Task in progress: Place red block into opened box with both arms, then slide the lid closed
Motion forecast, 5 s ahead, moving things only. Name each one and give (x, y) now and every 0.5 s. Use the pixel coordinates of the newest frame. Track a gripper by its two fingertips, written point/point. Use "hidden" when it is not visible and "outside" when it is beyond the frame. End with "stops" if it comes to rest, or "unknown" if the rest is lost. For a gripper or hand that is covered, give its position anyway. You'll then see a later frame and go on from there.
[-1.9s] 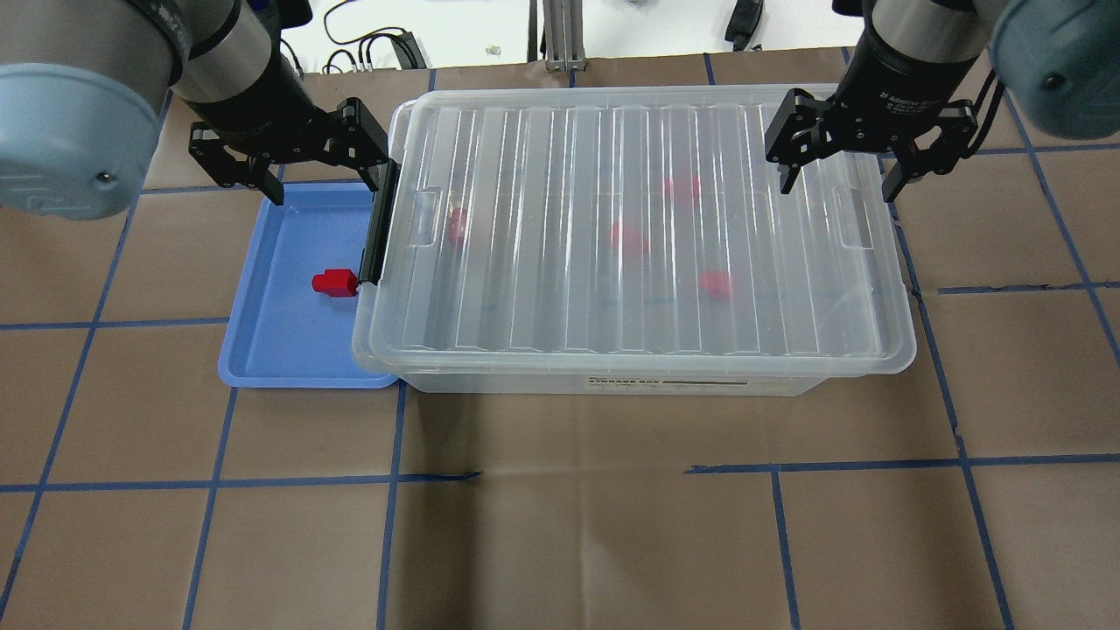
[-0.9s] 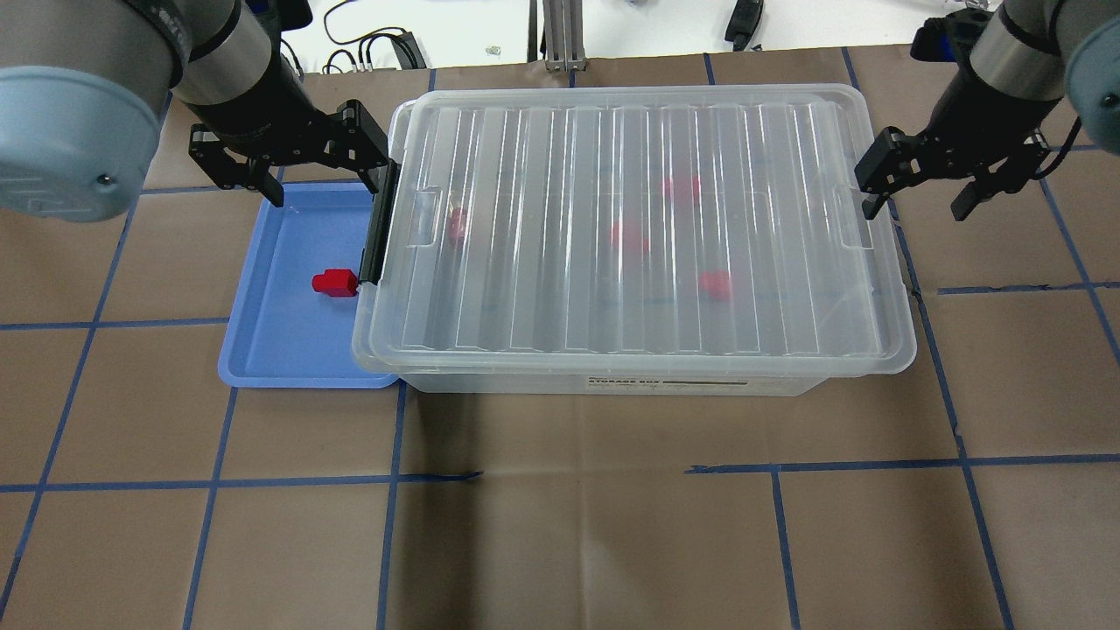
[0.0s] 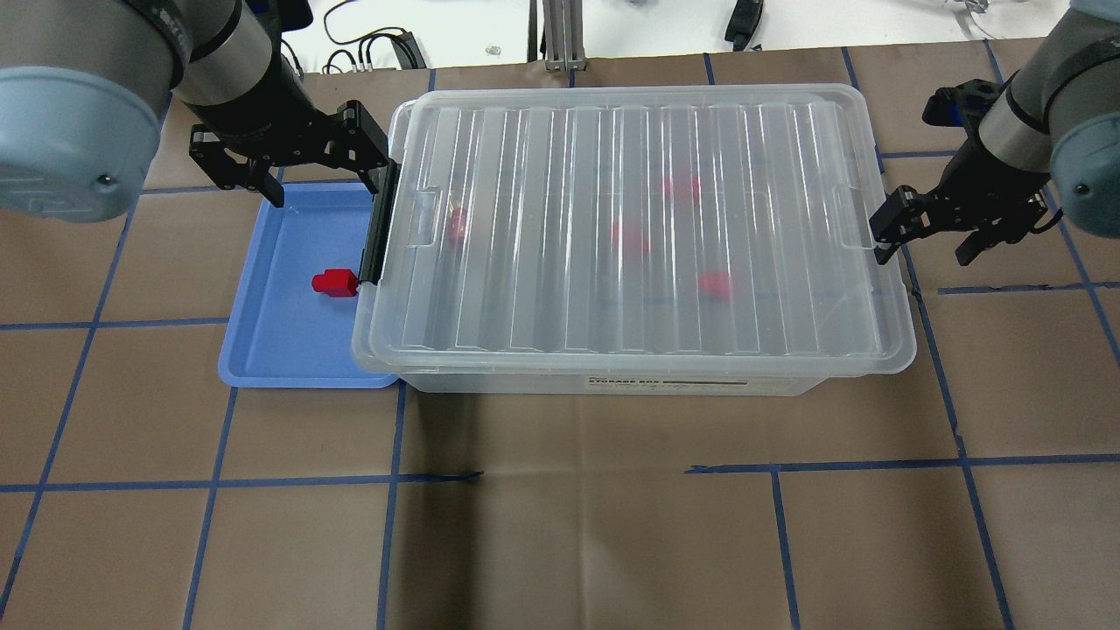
clear ribbed plastic lid: (641, 224) (644, 223) (666, 222) (714, 220) (761, 222) (792, 223) (804, 222) stops
robot's left gripper: (285, 199)/(372, 185) (285, 199)/(372, 185) (285, 199)/(372, 185) (285, 199)/(372, 186) (285, 199)/(372, 186) (278, 191)/(362, 194) (273, 179)/(336, 215) (282, 174)/(320, 229) (266, 179)/(282, 243) (260, 196)/(260, 262) (273, 223)/(266, 284)
robot's right gripper: (882, 257)/(958, 259) (880, 264)/(953, 261) (902, 259)/(974, 253) (962, 259)/(1038, 261) (1010, 264)/(1092, 269) (1048, 266)/outside (1074, 262)/outside (1085, 232)/outside (979, 163)/(1083, 173) (848, 154)/(950, 168) (806, 170)/(907, 181)

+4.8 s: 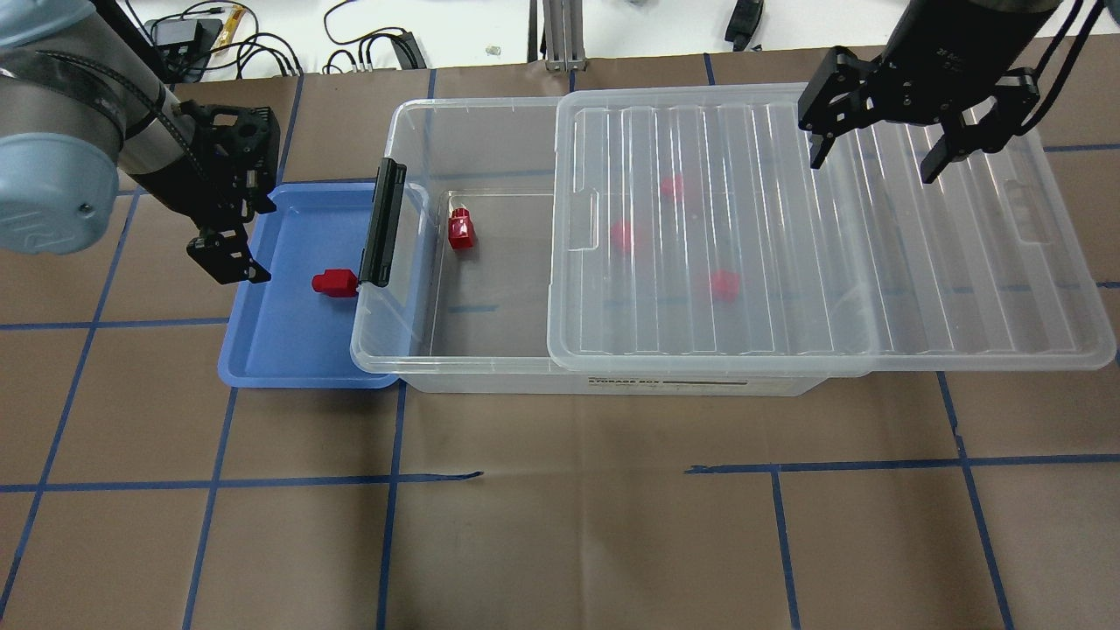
red block: (334, 282) (334, 282) (334, 282) (334, 282) (333, 277) (326, 255) (318, 233) (342, 231) (397, 248) (452, 265) (486, 278)
robot's left gripper: (267, 213)/(263, 277) (287, 231)/(278, 287) (311, 242)/(303, 294) (332, 257)/(323, 306) (337, 275)/(332, 300) (332, 260)/(329, 280) (314, 237)/(312, 258) (346, 206)/(345, 229) (439, 226)/(439, 249) (476, 256)/(476, 277) (486, 272)/(486, 291)
robot's right gripper: (818, 162)/(920, 175) (798, 178)/(898, 187) (797, 190)/(895, 200) stops

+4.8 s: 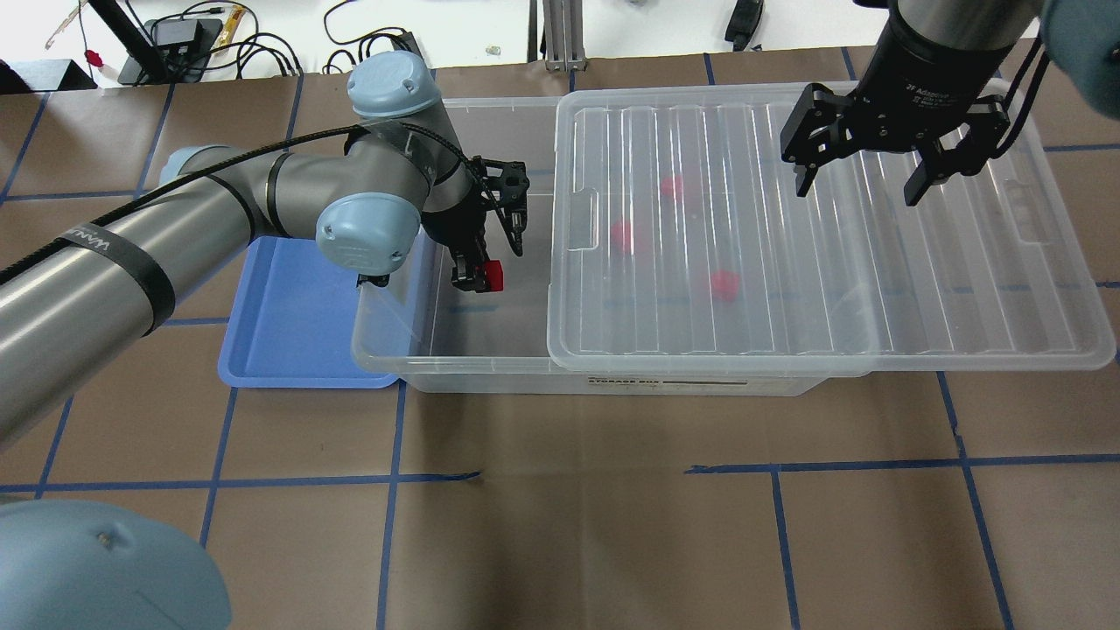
clear ribbed plastic lid: (812, 220) (812, 220) (812, 220) (812, 220) (812, 220) (812, 220) (809, 220) (804, 220) (773, 218) (732, 218) (689, 217)
robot's left gripper: (483, 266)/(483, 286) (488, 275)/(489, 296) (482, 241)/(484, 289) (445, 211)/(470, 265) (389, 194)/(450, 232) (345, 181)/(426, 196) (297, 189)/(385, 187) (274, 196)/(363, 189) stops
robot's right gripper: (804, 190)/(903, 199) (817, 186)/(917, 195) (882, 177)/(983, 186) (968, 176)/(1069, 176) (1099, 193)/outside outside (1104, 242)/outside (1073, 256)/outside (1040, 250)/(1118, 258) (998, 244)/(1073, 249) (952, 243)/(1025, 247)

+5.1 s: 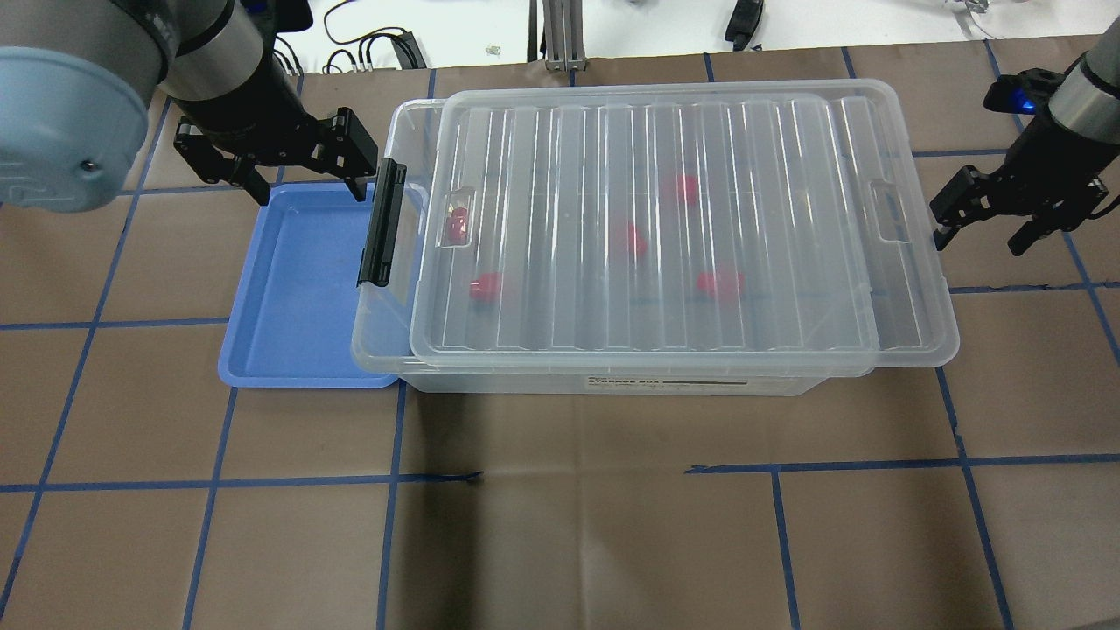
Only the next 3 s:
clear ribbed plastic lid: (675, 219) (656, 224) stops
robot's right gripper: (939, 245)/(1012, 250) (915, 256)/(988, 260) (927, 222)/(1004, 222) (890, 150)/(982, 152) (781, 183)/(879, 185) (776, 195)/(874, 196) (794, 189)/(893, 193)

